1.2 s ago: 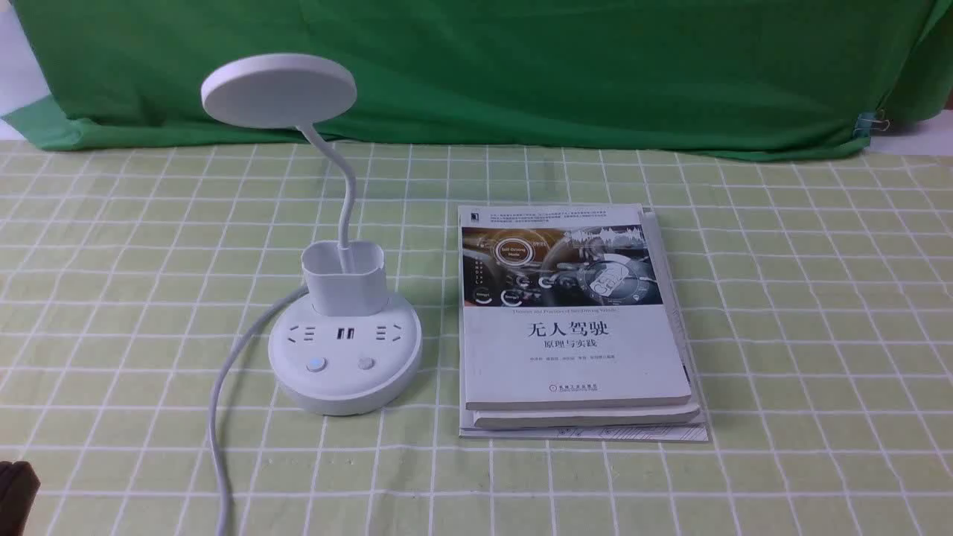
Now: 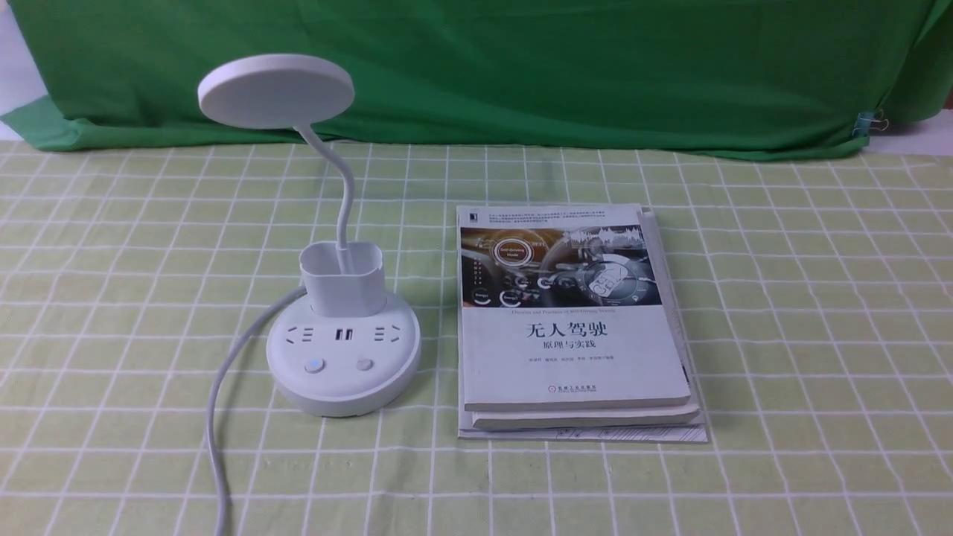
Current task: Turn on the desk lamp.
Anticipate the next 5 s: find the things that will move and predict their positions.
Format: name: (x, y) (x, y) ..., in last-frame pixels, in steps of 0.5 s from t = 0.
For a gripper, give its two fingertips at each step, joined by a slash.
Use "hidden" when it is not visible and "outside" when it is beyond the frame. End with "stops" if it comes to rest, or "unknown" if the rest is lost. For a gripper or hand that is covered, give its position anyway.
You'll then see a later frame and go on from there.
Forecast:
robot's left gripper: outside (98, 344)/(101, 345) (317, 315)/(319, 316) (321, 334)/(323, 335) (358, 340)/(360, 340) (368, 341)/(370, 342) (370, 350)/(372, 350) (367, 332)/(369, 333) (370, 349)/(372, 350) (352, 334)/(354, 335) (244, 380)/(247, 380)

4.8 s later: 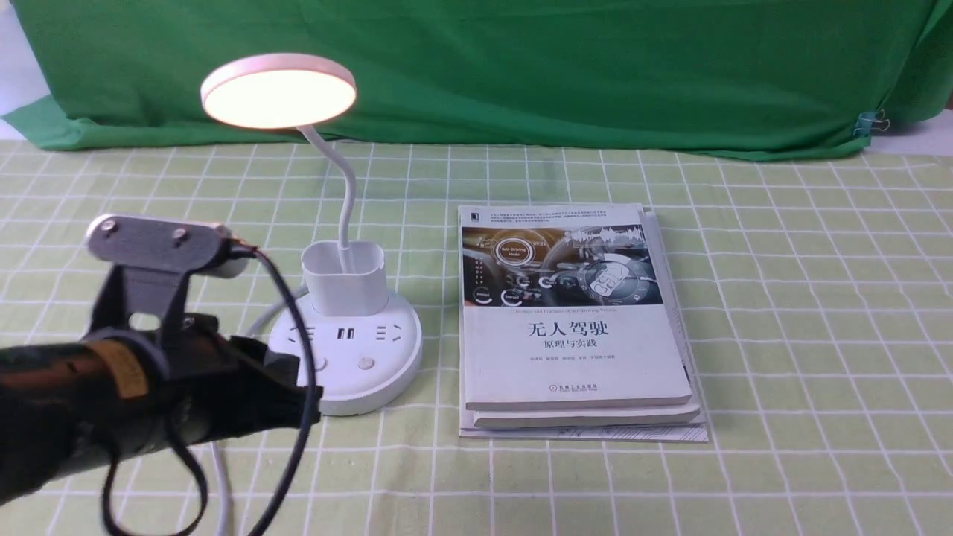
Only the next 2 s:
robot's left gripper: (291, 366)/(293, 367) (208, 400)/(211, 400) (139, 380)/(141, 381) (23, 481)/(26, 481) (35, 482)/(39, 482)

